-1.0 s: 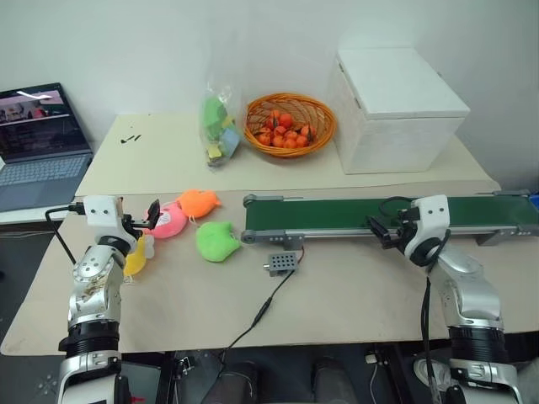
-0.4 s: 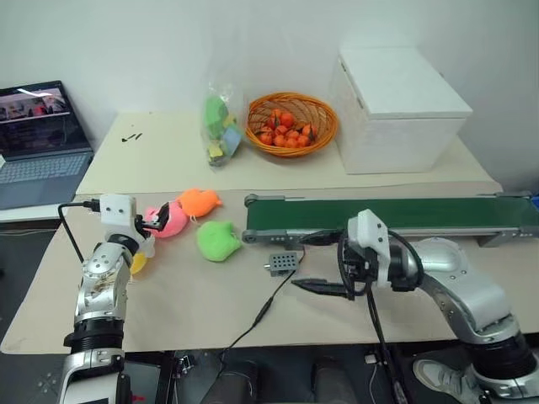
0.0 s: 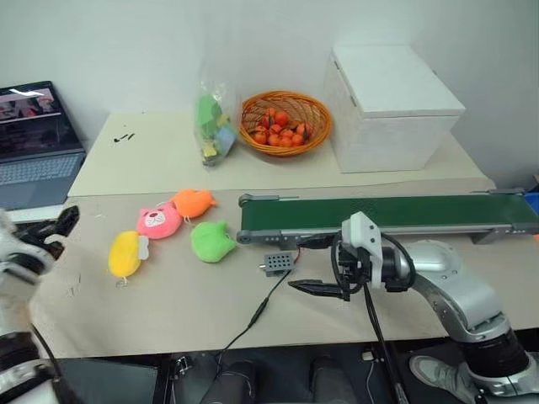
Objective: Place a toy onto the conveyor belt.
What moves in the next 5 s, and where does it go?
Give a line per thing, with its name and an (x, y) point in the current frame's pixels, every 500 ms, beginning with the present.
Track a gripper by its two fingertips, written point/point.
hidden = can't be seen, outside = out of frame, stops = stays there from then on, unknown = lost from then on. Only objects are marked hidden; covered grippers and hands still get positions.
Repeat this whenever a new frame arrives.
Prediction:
yellow plush bee toy: (127, 253) (128, 255) (140, 251) (142, 241) (139, 242) (134, 236) (147, 227) (200, 223) (252, 219) (275, 215) (307, 215)
pink plush toy: (159, 221) (160, 223) (168, 223) (160, 219) (157, 219) (155, 216) (155, 213) (155, 213) (156, 212) (158, 210) (154, 210)
left gripper: (76, 206)/(77, 215) (100, 255)/(96, 270) (133, 250)/(128, 266) (154, 239)/(147, 257) (150, 242)/(144, 258) (145, 242)/(149, 257) (157, 231)/(172, 249) (203, 222)/(209, 237) (248, 213)/(246, 225) (262, 204)/(256, 212) (245, 189)/(236, 207)
right gripper: (296, 244)/(287, 283) (298, 240)/(289, 277) (301, 235)/(289, 272) (302, 234)/(291, 269) (304, 233)/(292, 267) (305, 232)/(292, 266) (307, 232)/(294, 265) (311, 231)/(297, 264) (315, 229)/(301, 263) (319, 226)/(305, 260) (321, 226)/(307, 259)

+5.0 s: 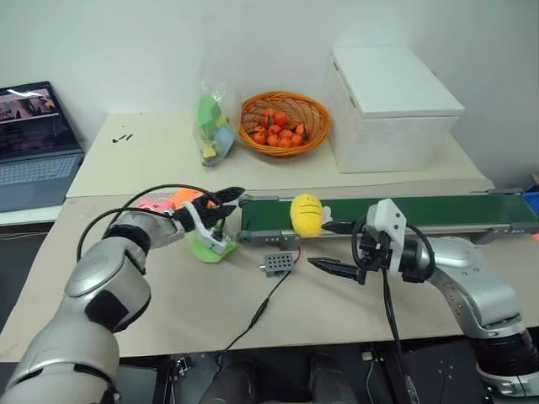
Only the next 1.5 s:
yellow plush bee toy: (307, 215) (343, 208) (387, 209) (432, 209)
pink plush toy: (154, 210) (145, 225) (147, 215) (147, 214)
left gripper: (245, 189)/(236, 207) (214, 183)/(229, 213) (228, 202)/(242, 231) (227, 197)/(242, 225)

